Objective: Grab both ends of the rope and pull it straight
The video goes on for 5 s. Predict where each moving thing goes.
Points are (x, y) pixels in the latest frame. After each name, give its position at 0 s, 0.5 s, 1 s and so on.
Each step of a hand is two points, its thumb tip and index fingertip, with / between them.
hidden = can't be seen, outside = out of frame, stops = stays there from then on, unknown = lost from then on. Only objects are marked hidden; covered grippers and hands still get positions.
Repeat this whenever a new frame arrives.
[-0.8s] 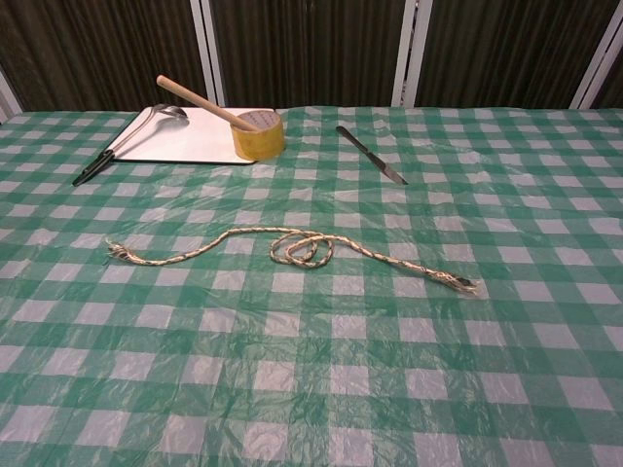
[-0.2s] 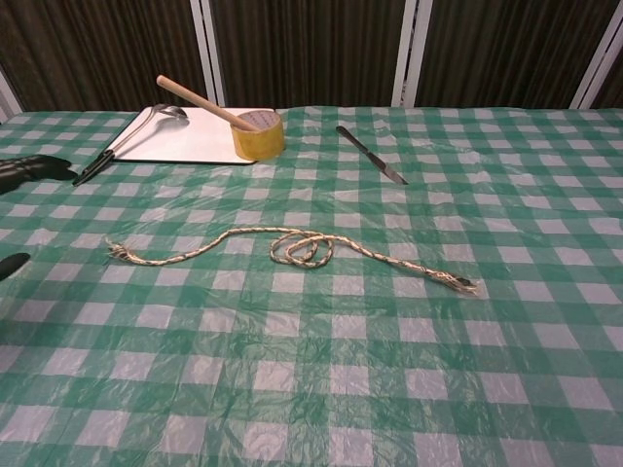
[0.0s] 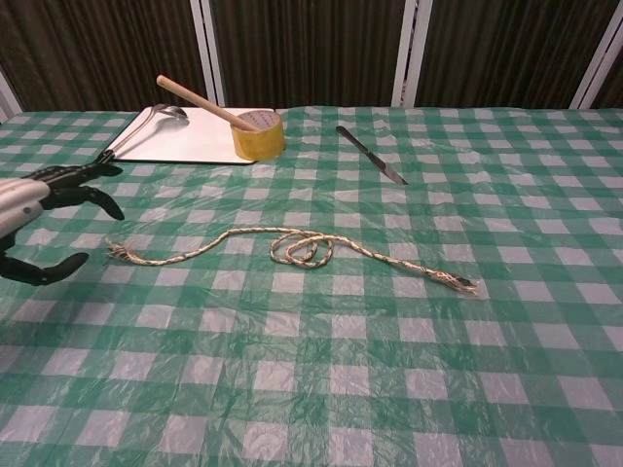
left robot hand: (87, 256)/(123, 218) (131, 262)/(154, 242) (131, 262)/(142, 251) (129, 262)/(133, 256) (123, 259)/(127, 253) (113, 255)/(116, 249) (104, 252)/(107, 245) (103, 252)/(107, 246) (101, 251)/(105, 245) (100, 250)/(103, 244) (79, 232)/(82, 226)
right robot hand: outside outside outside outside outside (597, 289)/(552, 216) (461, 273)/(445, 247) (444, 282)/(434, 265) (444, 282)/(438, 271) (448, 282)/(445, 273) (503, 255)/(504, 247)

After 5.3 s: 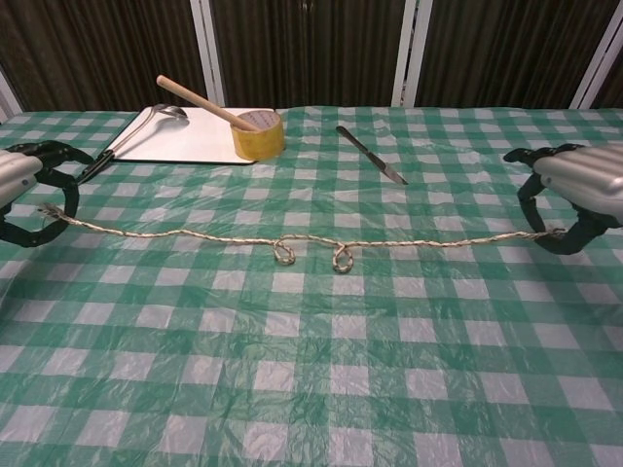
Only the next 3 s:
beige braided rope: (307, 240) (320, 251) (336, 245) (346, 249) (353, 266) (355, 272) (355, 272)
left robot hand: (66, 222)/(69, 215) (27, 221)/(30, 214) (27, 229)/(30, 223) (35, 237)/(38, 231) (47, 251)/(61, 240) (30, 243)/(58, 190) outside
right robot hand: (536, 239)/(540, 232) (621, 239)/(621, 227) outside outside outside outside outside

